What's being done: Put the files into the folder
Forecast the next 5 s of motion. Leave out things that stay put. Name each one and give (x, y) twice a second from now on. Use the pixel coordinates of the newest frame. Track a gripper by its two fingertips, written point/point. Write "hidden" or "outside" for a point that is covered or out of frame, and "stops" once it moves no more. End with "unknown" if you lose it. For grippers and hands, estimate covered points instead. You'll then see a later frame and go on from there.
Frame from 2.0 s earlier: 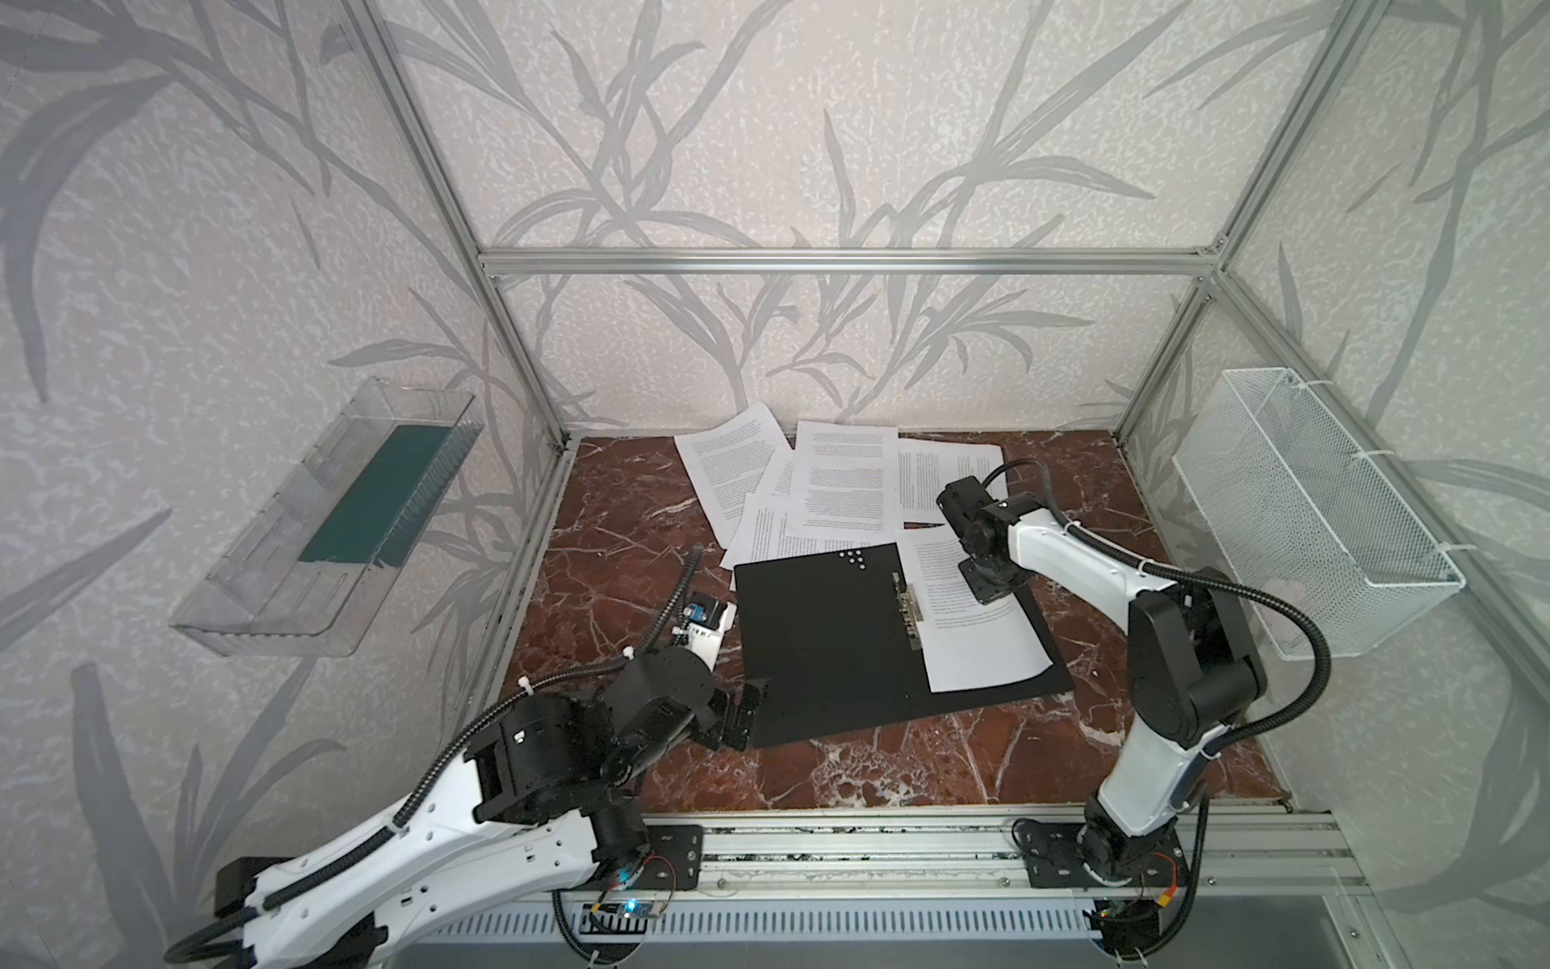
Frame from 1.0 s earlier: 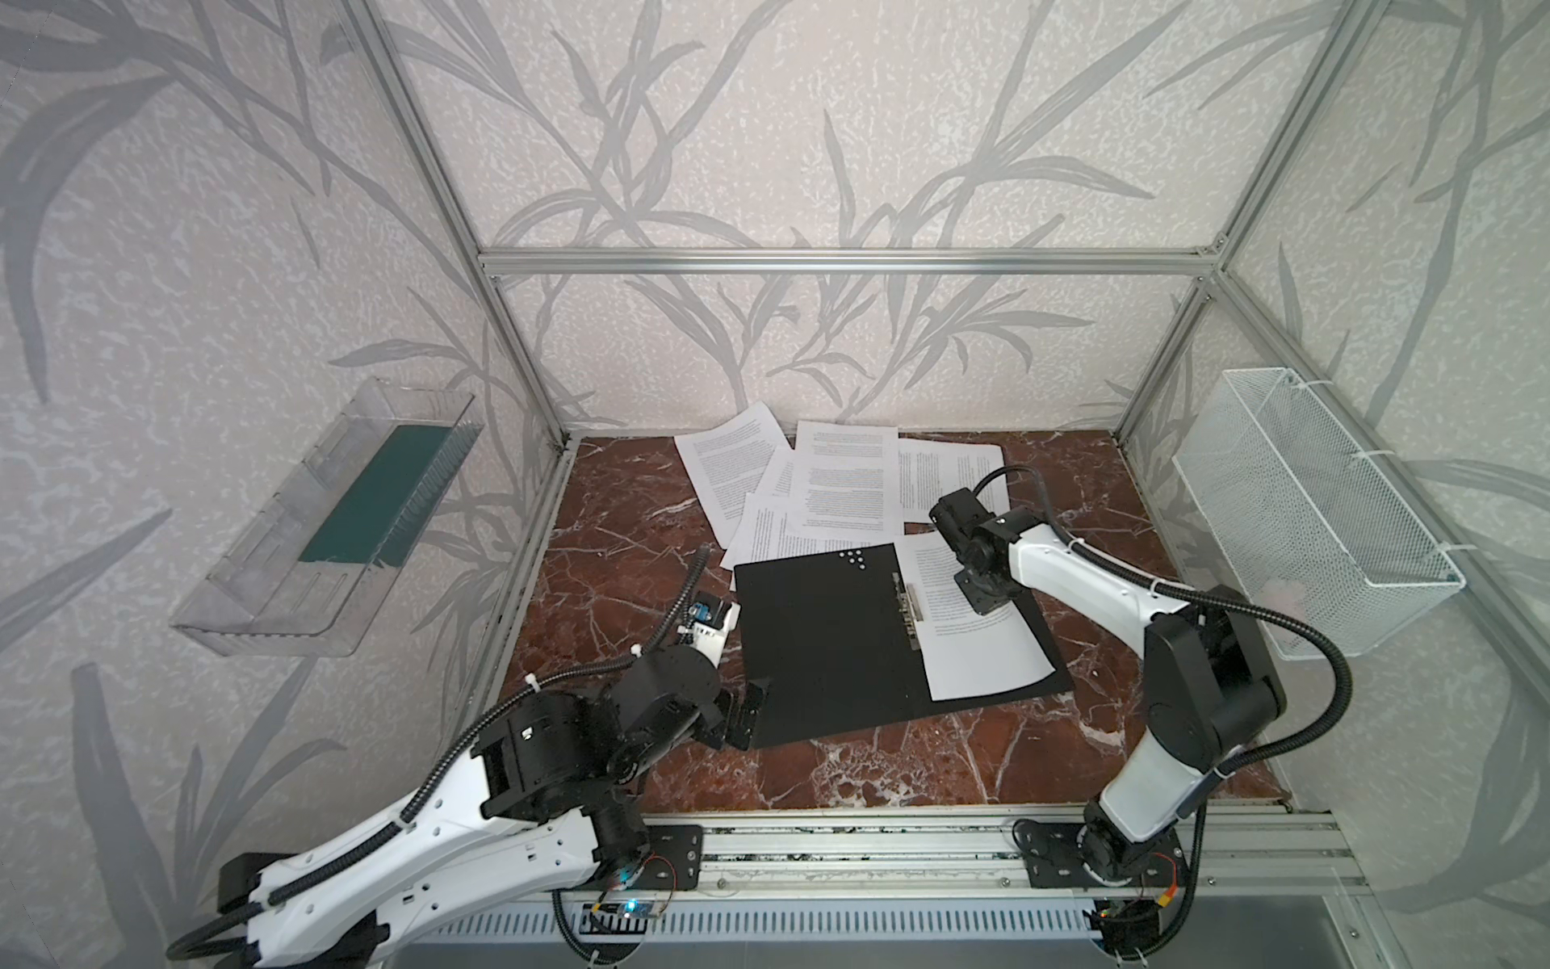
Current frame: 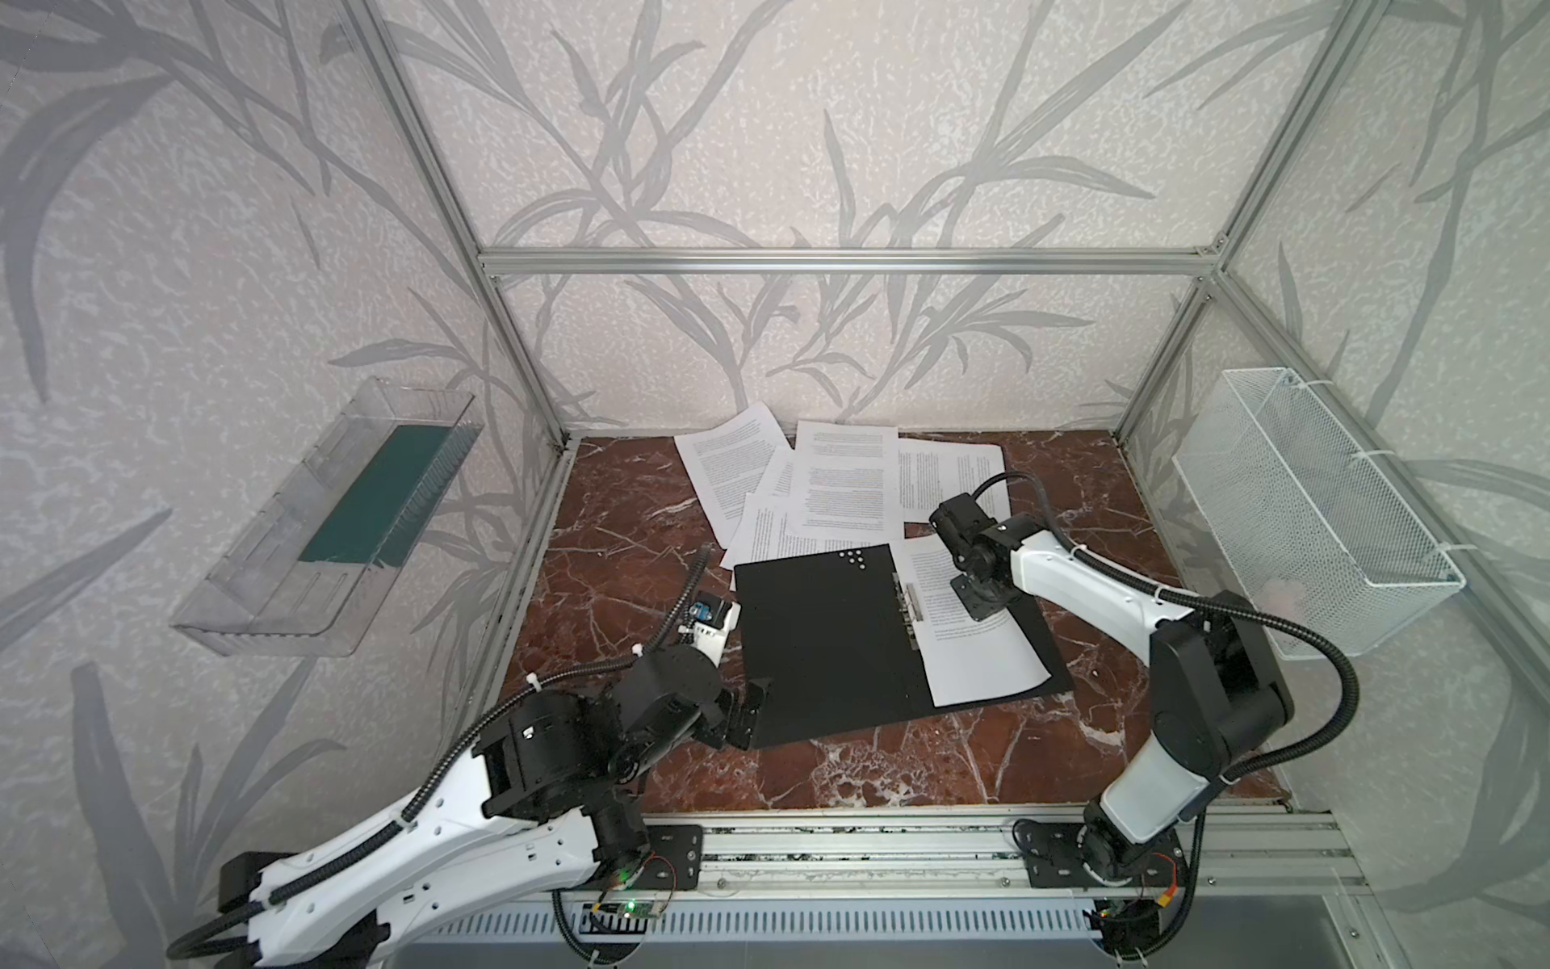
black folder: (894, 635) (894, 635) (894, 635) (894, 635) (894, 635) (894, 635) (894, 635) (879, 648) (853, 666) (833, 672) (828, 671)
printed paper sheet: (969, 623) (976, 620) (978, 620) (978, 620) (978, 620) (978, 620) (978, 620) (962, 628) (937, 647) (919, 664) (915, 669)
robot's right gripper: (994, 594)/(997, 593) (986, 599)/(1019, 582) (954, 584)/(994, 567) (910, 625)/(937, 612) (906, 617)/(926, 609) (908, 612)/(923, 607) (908, 609)/(917, 607) (897, 616)/(904, 615) (872, 642)/(879, 642) (849, 647)/(856, 647) (839, 645)/(855, 648)

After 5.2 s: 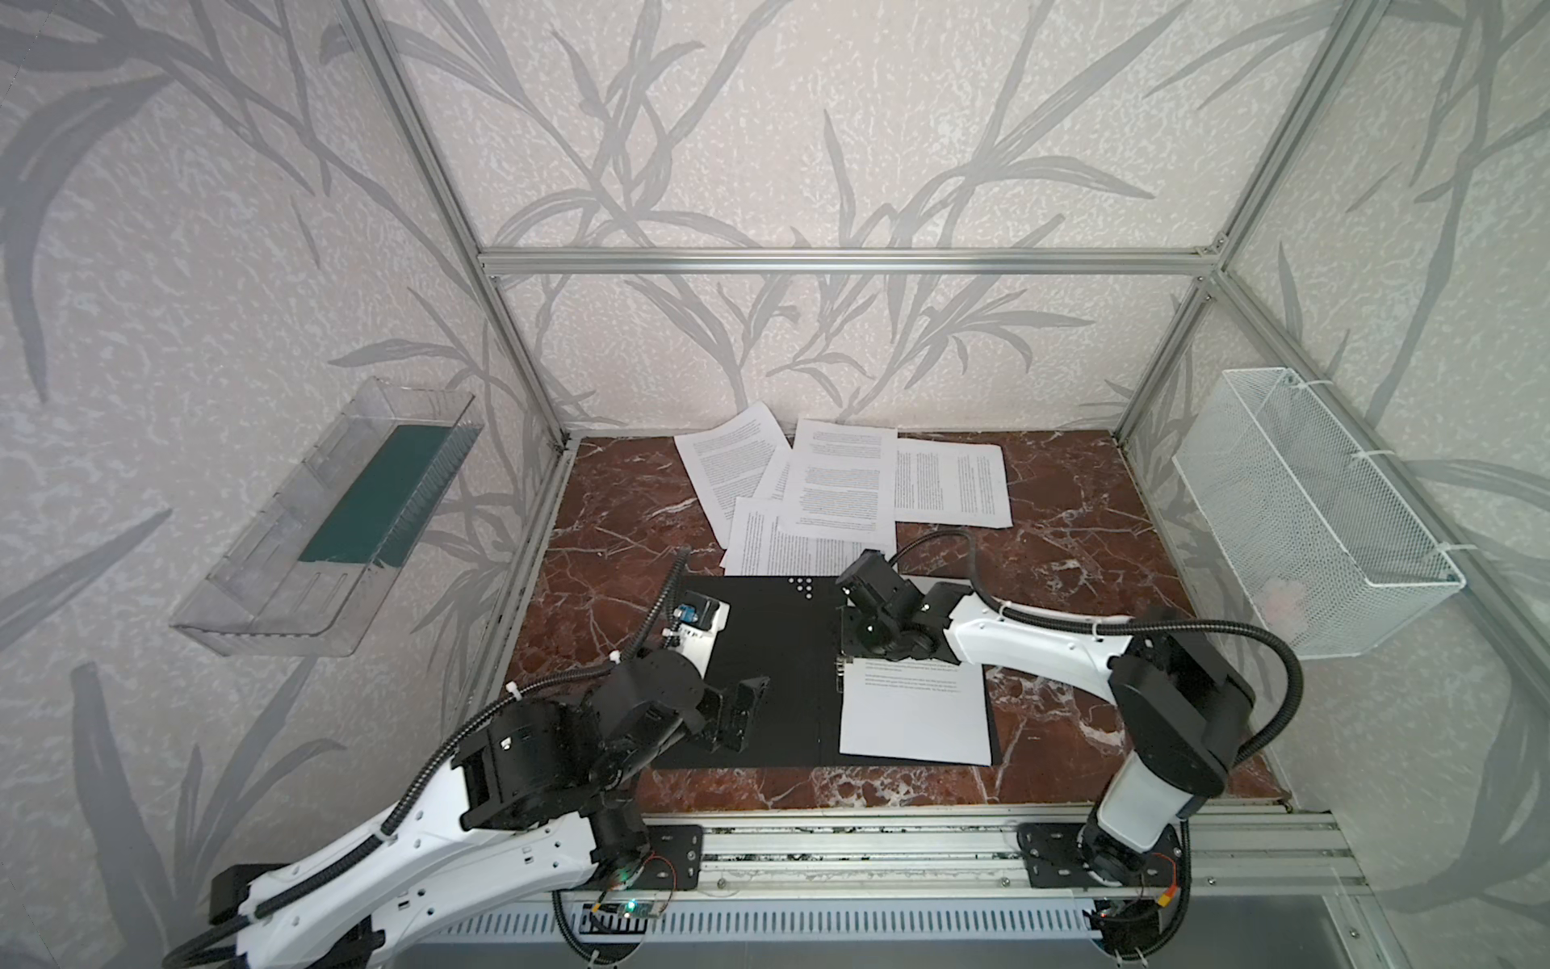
robot's left gripper: (701, 654)/(768, 683) (727, 653)/(793, 679) (772, 578)/(830, 574) (777, 602)/(828, 594) (777, 636)/(825, 628) (783, 623)/(828, 616) (783, 622)/(828, 617) (782, 625)/(826, 619) (787, 641)/(831, 635) (771, 543)/(815, 523) (763, 502)/(795, 484)
robot's right gripper: (832, 635)/(862, 637) (886, 529)/(941, 532) (928, 565)/(982, 573) (940, 609)/(990, 628) (929, 590)/(975, 609) (929, 593)/(977, 607) (920, 595)/(974, 600) (923, 600)/(977, 604) (925, 588)/(979, 593) (926, 601)/(977, 608) (912, 598)/(957, 604)

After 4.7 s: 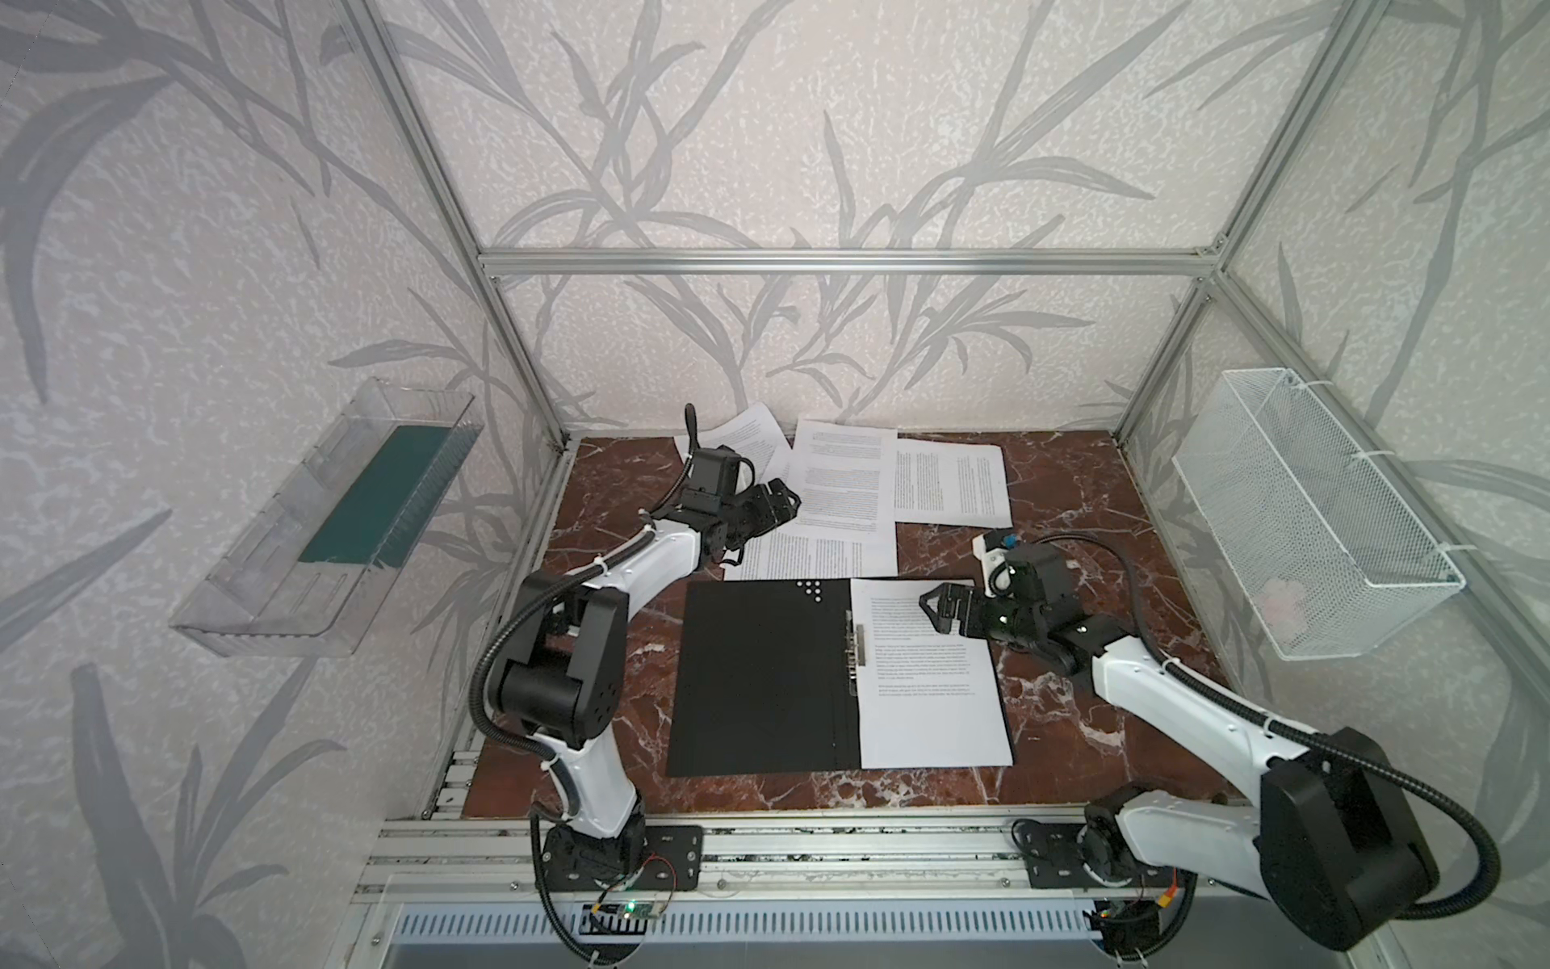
printed paper sheet: (838, 482) (838, 482) (842, 482) (850, 480) (850, 480) (849, 482) (848, 484) (852, 484) (855, 484) (868, 484) (877, 483)
robot's left gripper: (759, 521)/(798, 499) (769, 509)/(800, 491) (781, 517)/(809, 498) (793, 511)/(813, 491) (794, 516)/(814, 494) (787, 528)/(810, 503) (784, 533)/(808, 505) (787, 527)/(809, 500) (791, 530)/(812, 502) (813, 526)/(831, 498) (828, 520)/(845, 494)
robot's right gripper: (920, 601)/(969, 607) (911, 595)/(955, 602) (907, 596)/(950, 603) (904, 597)/(946, 605) (901, 597)/(941, 605) (898, 599)/(938, 608) (896, 600)/(934, 610) (894, 601)/(932, 611) (894, 602)/(932, 612) (894, 601)/(932, 612) (913, 564)/(954, 583)

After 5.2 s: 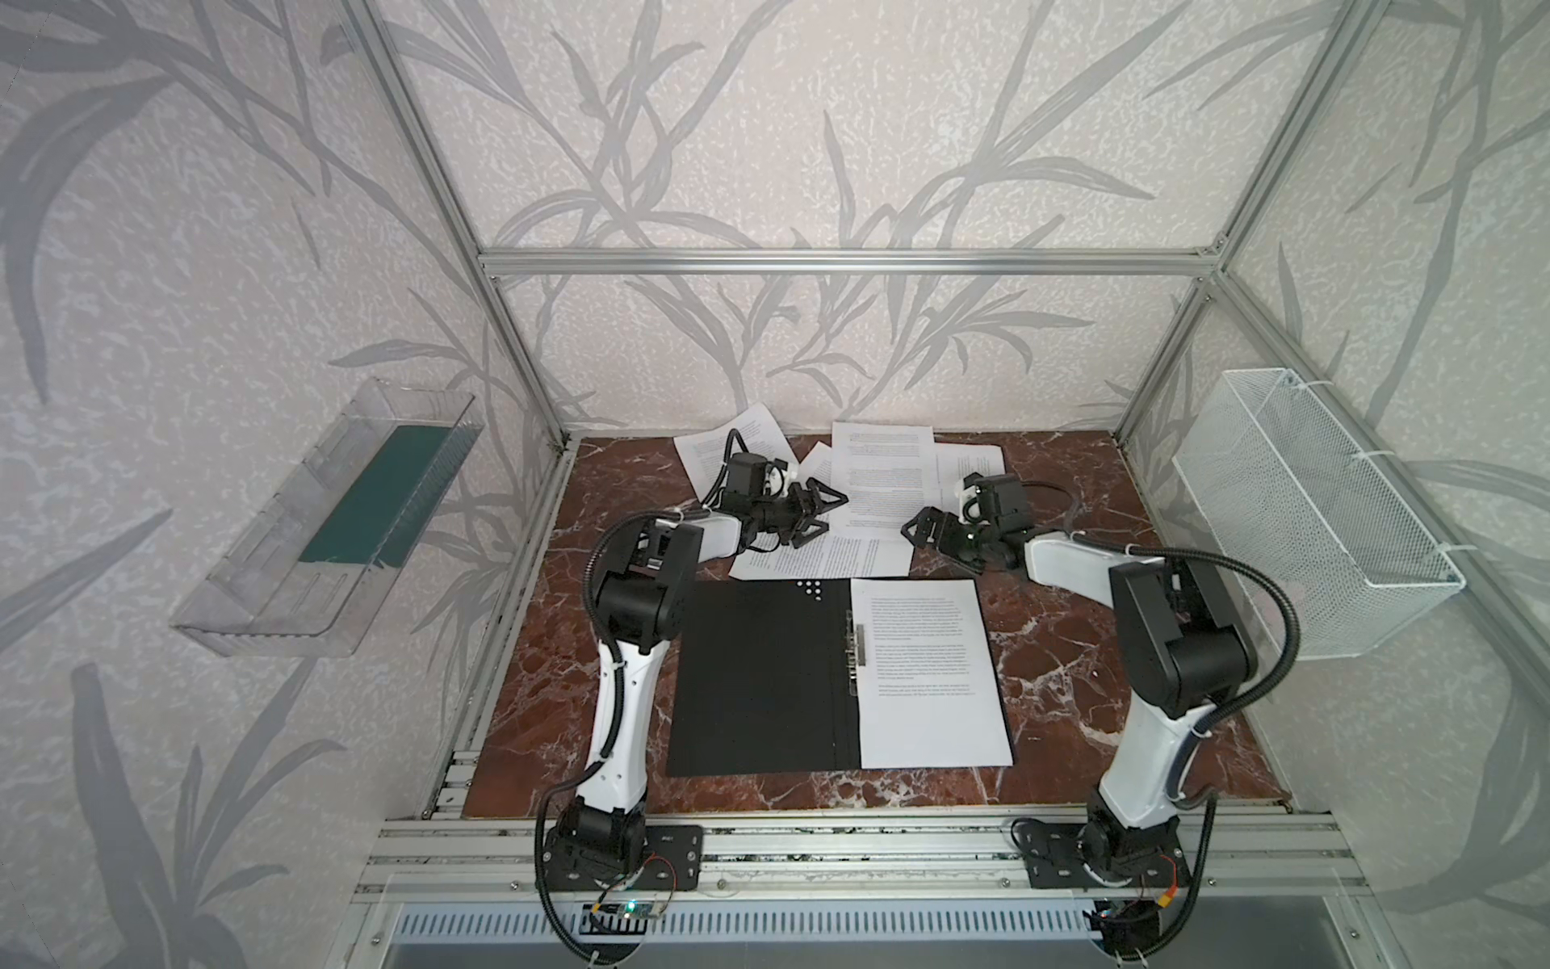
printed paper sheet: (881, 482) (877, 478) (877, 477) (873, 523) (869, 581) (863, 620) (854, 632) (844, 644) (849, 645) (864, 638) (879, 631)
robot's left gripper: (830, 524)/(847, 498) (837, 523)/(852, 497) (840, 513)/(846, 502) (853, 475)/(854, 474) (873, 551)/(874, 550) (797, 682)/(799, 681) (784, 704)/(786, 704) (774, 713)/(775, 712) (783, 701)/(785, 701) (783, 698)/(787, 697) (752, 636)/(802, 629)
robot's right gripper: (903, 529)/(943, 549) (897, 504)/(932, 528) (900, 504)/(932, 529) (945, 491)/(983, 518) (971, 553)/(1014, 575) (932, 616)/(979, 621) (899, 648)/(943, 649) (873, 648)/(911, 651) (866, 648)/(888, 649) (885, 647)/(888, 647) (911, 638)/(914, 637)

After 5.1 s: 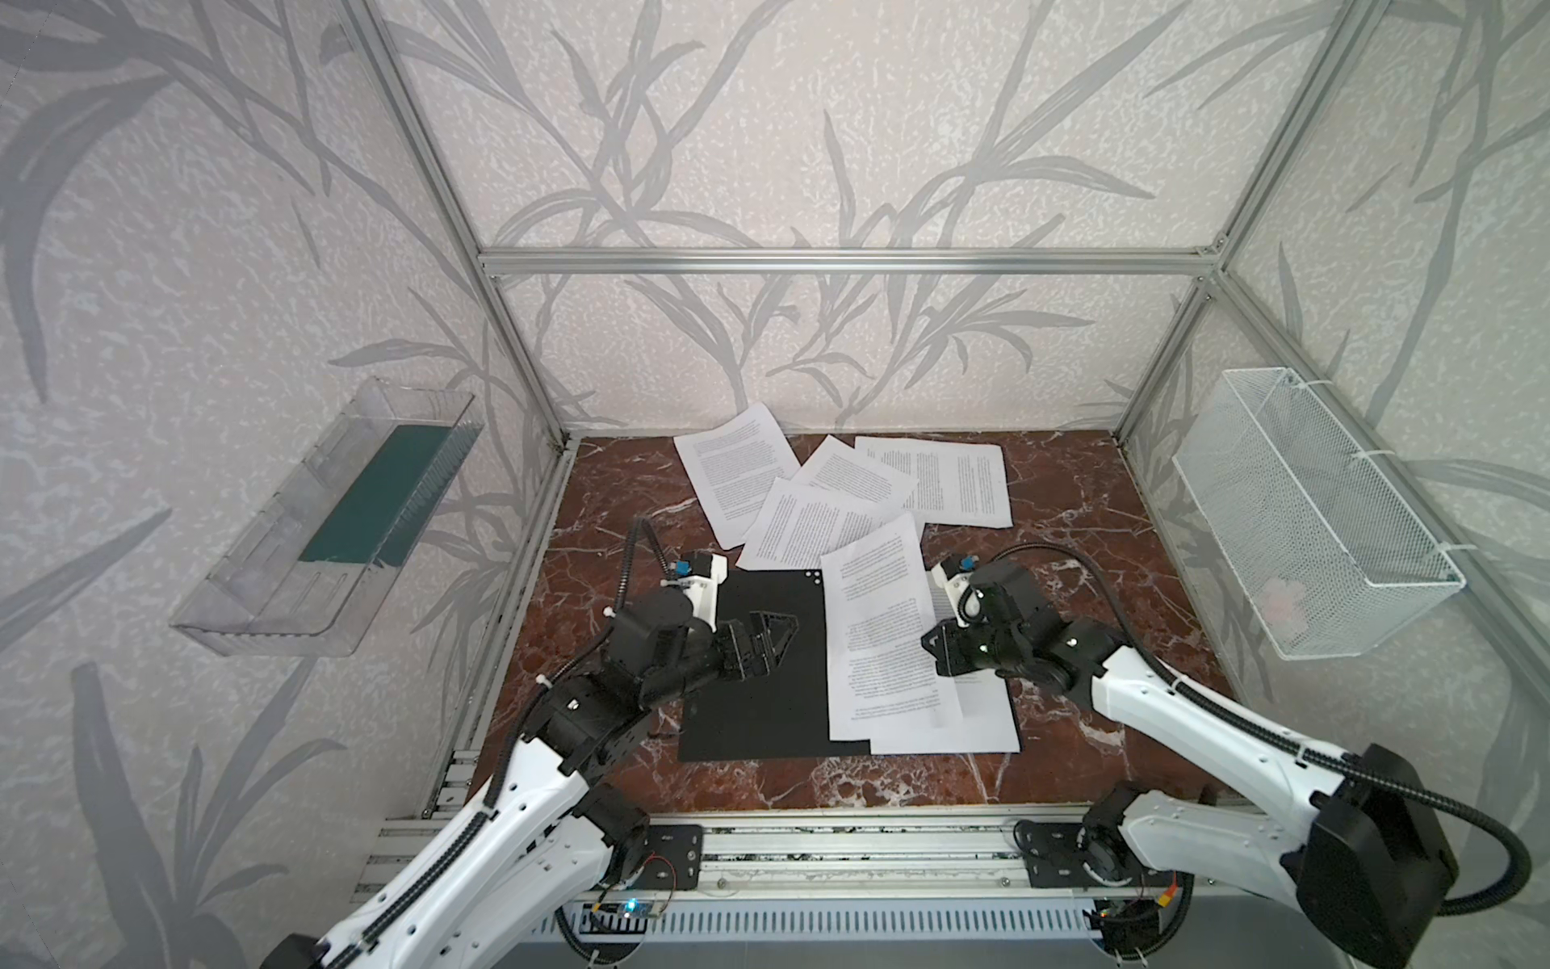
printed paper sheet: (881, 630) (904, 637) (926, 644) (935, 650) stops
robot's left gripper: (744, 628)/(796, 623) (707, 636)/(768, 641) stops
robot's right gripper: (923, 642)/(925, 642) (973, 655)/(976, 655) (986, 655)/(989, 655) (975, 660)/(978, 659) (968, 663)/(970, 663) (974, 664)/(976, 664) (972, 665)/(975, 664) (968, 663)/(971, 662) (963, 663)/(966, 662) (956, 665)/(973, 661) (955, 663)/(978, 657)

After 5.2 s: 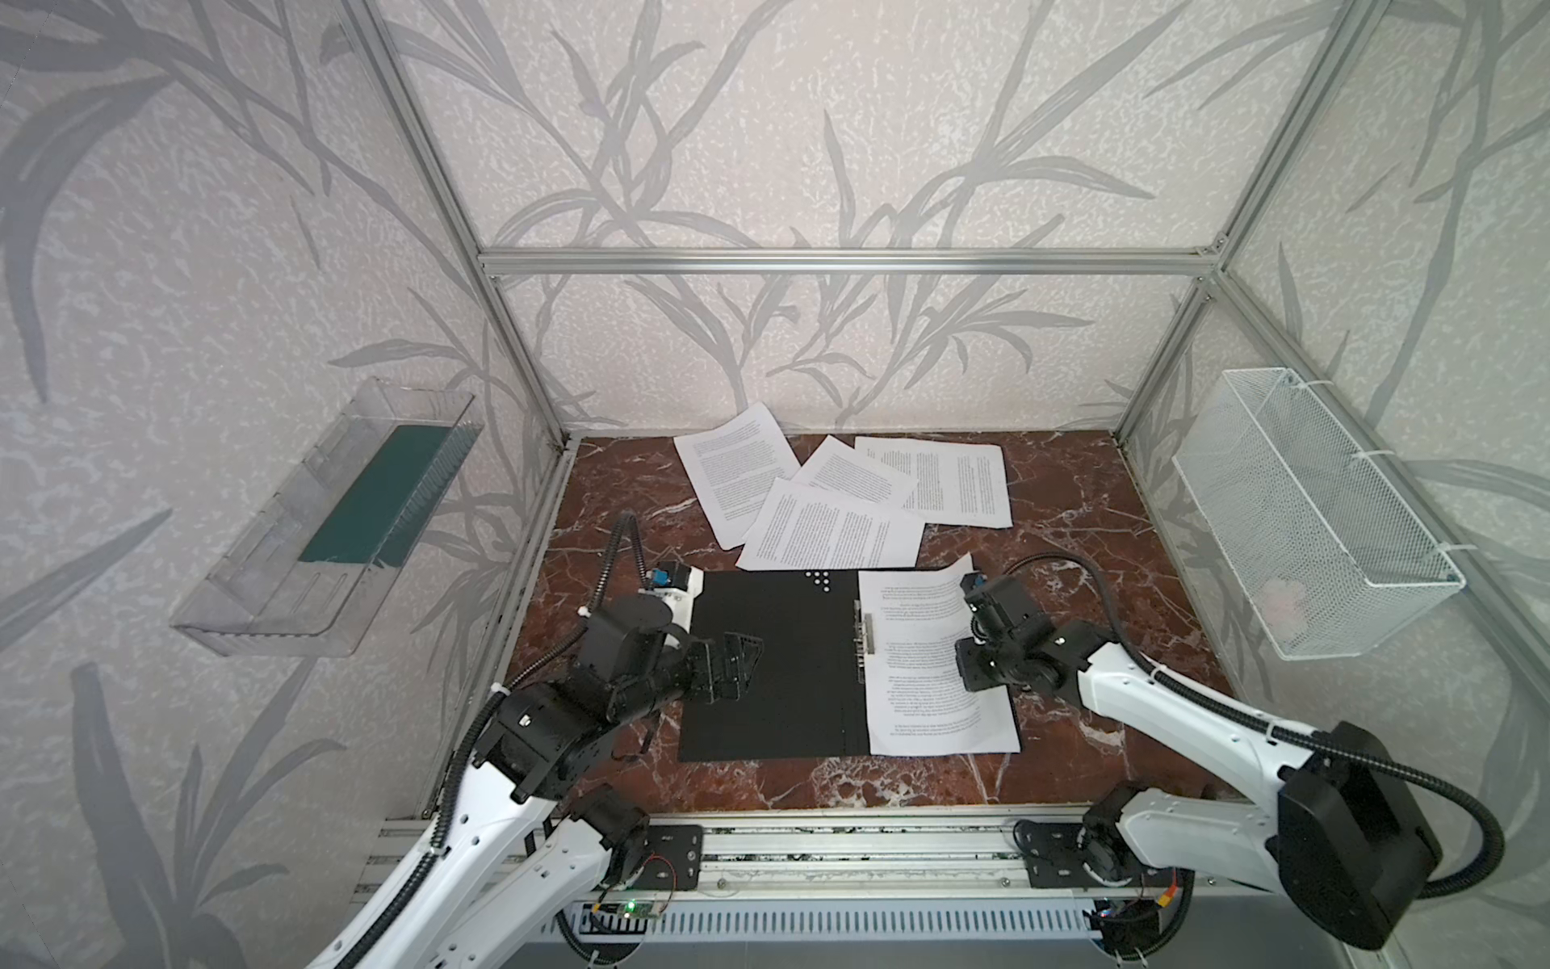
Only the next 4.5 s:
printed paper sheet: (744, 475) (744, 475) (744, 475) (744, 475) (744, 475) (750, 474) (757, 473) (745, 444) (844, 480) (894, 540)
robot's left gripper: (700, 642)/(762, 646) (703, 645)/(766, 647) (720, 651)/(775, 633) (694, 530)/(723, 498) (687, 498)/(711, 469) (703, 490)/(721, 462) (728, 484)/(735, 473) (723, 445)/(724, 444) (813, 429)/(815, 428) (903, 536)/(905, 536)
robot's right gripper: (957, 662)/(979, 656) (951, 658)/(1000, 647) (936, 611)/(997, 602) (914, 633)/(967, 620) (901, 628)/(950, 614) (903, 628)/(951, 614) (904, 629)/(952, 614) (909, 629)/(962, 613) (920, 616)/(977, 601) (943, 608)/(1003, 600)

